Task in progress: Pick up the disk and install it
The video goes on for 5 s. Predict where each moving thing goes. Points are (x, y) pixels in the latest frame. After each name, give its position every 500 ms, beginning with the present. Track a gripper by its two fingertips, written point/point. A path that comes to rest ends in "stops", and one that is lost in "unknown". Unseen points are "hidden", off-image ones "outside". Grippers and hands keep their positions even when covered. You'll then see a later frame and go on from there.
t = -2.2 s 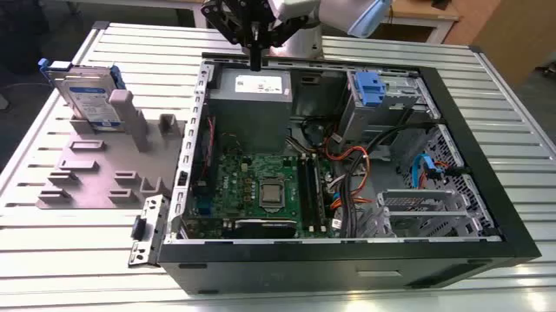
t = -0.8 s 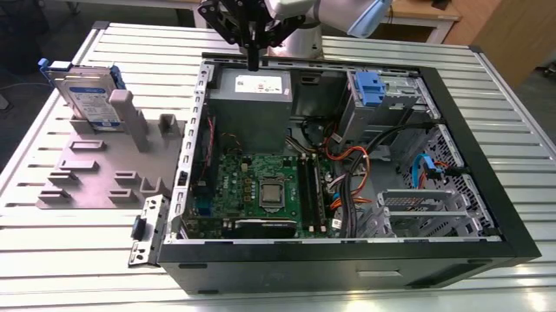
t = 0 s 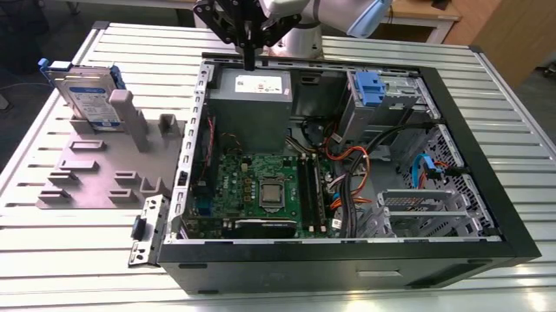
gripper: (253, 69)/(253, 69) (252, 69)/(252, 69) (252, 69)/(251, 69) (250, 69)/(249, 69) (246, 69)/(246, 69) (243, 69)/(243, 69) (243, 69)/(243, 69) (241, 69)/(241, 69) (239, 68)/(238, 68) (236, 68)/(236, 68) (233, 67)/(233, 67)

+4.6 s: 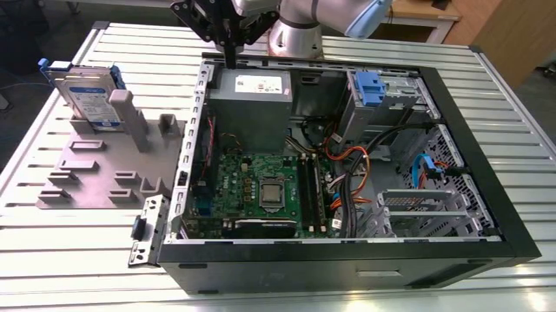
gripper: (235, 68)/(235, 68) (233, 67)/(233, 67) (233, 67)/(233, 67) (232, 67)/(232, 67) (229, 67)/(228, 67) (226, 67)/(226, 66) (219, 66)/(219, 66) (211, 66)/(211, 66) (206, 64)/(206, 64) (197, 63)/(197, 63) (196, 63)/(195, 63)

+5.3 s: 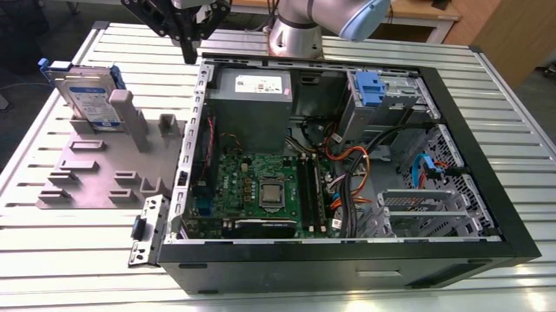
gripper: (196, 63)/(195, 63) (195, 63)/(195, 63) (191, 63)/(190, 63) (185, 62)/(185, 62) (181, 61)/(180, 61) (178, 61)/(178, 61) (178, 61)/(178, 61) (178, 61)/(178, 61) (178, 60)/(178, 60) (174, 58)/(173, 58) (166, 57)/(165, 57)

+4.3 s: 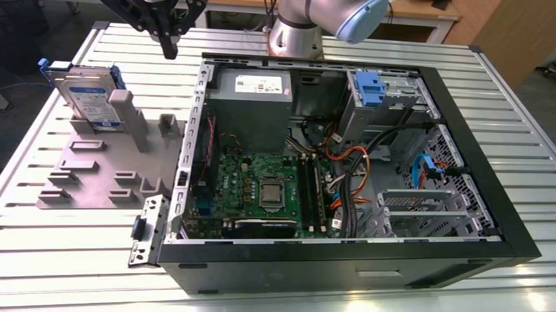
gripper: (176, 58)/(176, 58) (169, 57)/(168, 57) (162, 57)/(162, 57) (160, 57)/(160, 57) (160, 57)/(159, 57) (158, 57)/(158, 57) (157, 57)/(157, 57) (156, 57)/(155, 57) (154, 57)/(153, 57) stops

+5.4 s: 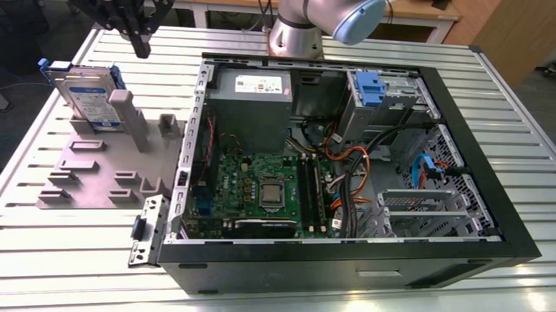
gripper: (149, 57)/(149, 57) (147, 57)/(147, 57) (144, 57)/(143, 57) (141, 57)/(141, 57) (141, 57)/(140, 57) (140, 57)/(139, 57) (137, 56)/(137, 56) (132, 56)/(132, 56) (126, 56)/(126, 56) (118, 55)/(118, 55) (115, 55)/(115, 55)

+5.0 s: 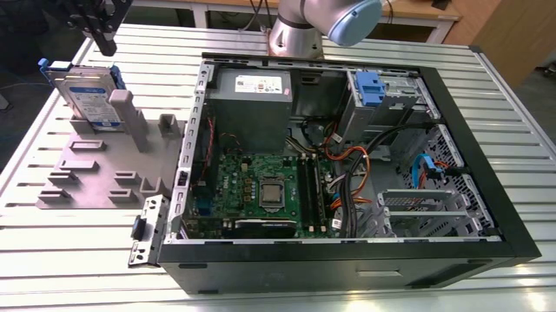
gripper: (115, 55)/(115, 55) (115, 55)/(115, 55) (115, 55)/(114, 55) (111, 55)/(111, 55) (110, 54)/(110, 54) (105, 53)/(105, 53) (98, 52)/(97, 52) (92, 51)/(92, 51) (83, 50)/(83, 50) (73, 51)/(72, 51) (64, 53)/(63, 53)

